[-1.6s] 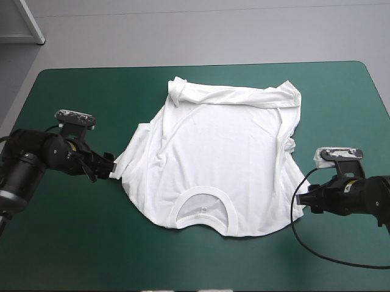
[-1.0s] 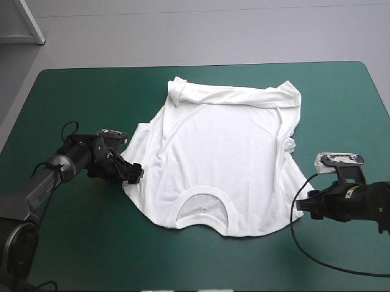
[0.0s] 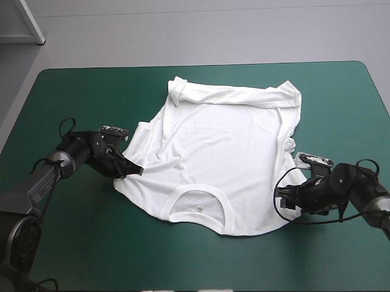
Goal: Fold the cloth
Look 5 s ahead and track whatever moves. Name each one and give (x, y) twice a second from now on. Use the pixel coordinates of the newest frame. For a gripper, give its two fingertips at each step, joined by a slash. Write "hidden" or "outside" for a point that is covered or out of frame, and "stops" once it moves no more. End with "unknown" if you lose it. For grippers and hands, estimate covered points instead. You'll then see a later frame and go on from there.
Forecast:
white t-shirt: (216, 158) (215, 137) (214, 119) (211, 108) (211, 108) (214, 133) (210, 131) (210, 143) stops
left gripper: (127, 173)/(124, 176) (124, 131)/(122, 135) (108, 81)/(105, 87) (52, 24)/(49, 32) (11, 19)/(7, 27) (88, 21)/(86, 27) (132, 36)/(130, 40) (150, 69)/(148, 74) (149, 62)/(144, 74) (139, 60)/(133, 78) (127, 119)/(120, 137)
right gripper: (288, 189)/(288, 208) (295, 153)/(295, 165) (317, 106)/(317, 112) (369, 40)/(370, 47) outside (324, 13)/(325, 19) (285, 34)/(286, 39) (272, 70)/(273, 74) (272, 67)/(274, 80) (277, 79)/(280, 98) (294, 140)/(297, 161)

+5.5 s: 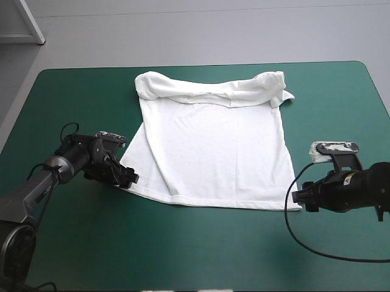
white t-shirt: (210, 145) (210, 145) (210, 145) (210, 143) (209, 135) (203, 124) (197, 113) (187, 124) (202, 53) (212, 81) (219, 105)
left gripper: (132, 172)/(124, 187) (128, 179)/(125, 183) (128, 179)/(125, 182) (127, 174)/(124, 178) (124, 157)/(121, 162) outside outside outside outside outside (141, 94)/(138, 99)
right gripper: (305, 186)/(310, 210) (304, 189)/(307, 212) (294, 187)/(296, 207) (287, 181)/(288, 196) (288, 166)/(289, 171) outside outside outside outside outside (270, 73)/(271, 77)

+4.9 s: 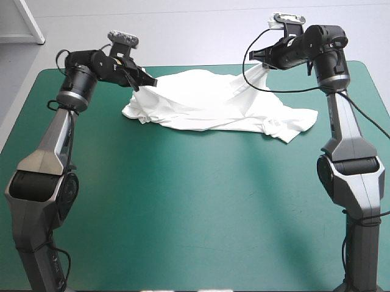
white t-shirt: (220, 104) (215, 114) (208, 166) (208, 184) stops
left gripper: (142, 83)/(139, 88) (134, 142)/(131, 146) (99, 225)/(97, 229) (99, 250)/(95, 258) (106, 225)/(98, 245) (114, 180)/(107, 199) (127, 145)/(121, 162) (143, 131)/(137, 145) (138, 140)/(136, 144) (136, 140)/(133, 143) (134, 139)/(131, 143)
right gripper: (266, 63)/(267, 67) (288, 123)/(289, 128) (315, 241)/(316, 246) (306, 269)/(307, 279) (302, 239)/(305, 263) (303, 211)/(306, 234) (303, 199)/(307, 223) (301, 194)/(305, 217) (290, 172)/(293, 190) (287, 160)/(289, 173) (285, 148)/(286, 156)

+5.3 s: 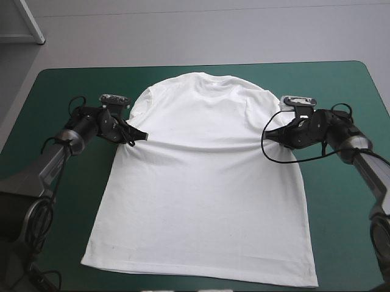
white t-shirt: (207, 184) (204, 150) (201, 116) (198, 66) (201, 96) (204, 126) (207, 156) (206, 174) stops
left gripper: (132, 139)/(130, 142) (111, 99)/(109, 103) (89, 60)/(88, 64) (88, 22)/(87, 27) (96, 74)/(93, 79) (103, 126)/(100, 131) (110, 178)/(107, 182) (111, 203)/(107, 210) (118, 174)/(111, 192) (102, 158)/(96, 176) (109, 156)/(103, 176)
right gripper: (283, 141)/(284, 145) (290, 98)/(291, 103) (297, 56)/(298, 62) (291, 12)/(291, 18) (293, 73)/(294, 78) (294, 133)/(296, 138) (296, 193)/(298, 198) (290, 200)/(292, 208) (285, 162)/(289, 182) (305, 156)/(309, 177) (310, 149)/(312, 167)

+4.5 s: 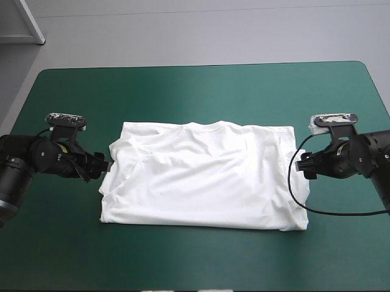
left gripper: (102, 158)/(96, 176) (109, 156)/(103, 176) (110, 156)/(104, 176) (110, 156)/(104, 177) (110, 155)/(104, 175) (110, 155)/(104, 175) (108, 164)/(102, 184) (105, 190)/(98, 209) (114, 203)/(108, 219) (118, 212)/(114, 218) (120, 213)/(116, 217)
right gripper: (305, 156)/(309, 178) (310, 149)/(312, 167) (303, 153)/(304, 169) (305, 160)/(307, 165) (290, 156)/(291, 161) (259, 156)/(262, 171) (264, 159)/(269, 179) (287, 193)/(293, 215) (292, 217)/(298, 239) (288, 214)/(293, 236) (290, 221)/(293, 233)

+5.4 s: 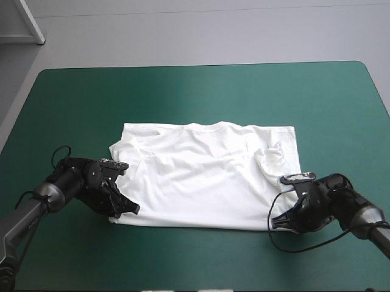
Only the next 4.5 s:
white t-shirt: (207, 177) (207, 162) (206, 143) (206, 139) (206, 139) (206, 139) (206, 139) (205, 139) (205, 139) (204, 132)
left gripper: (121, 213)/(118, 217) (121, 174)/(118, 178) (122, 129)/(119, 133) (136, 113)/(132, 125) (141, 101)/(138, 114) (182, 123)/(179, 130) (201, 135)/(198, 139) (206, 140)/(203, 143) (208, 141)/(205, 145) (210, 142)/(207, 145)
right gripper: (292, 226)/(294, 231) (290, 189)/(291, 193) (282, 136)/(283, 140) (266, 120)/(268, 134) (284, 107)/(286, 125) (306, 112)/(307, 130) (304, 118)/(304, 136) (289, 123)/(289, 141) (283, 131)/(283, 141) (278, 104)/(278, 110)

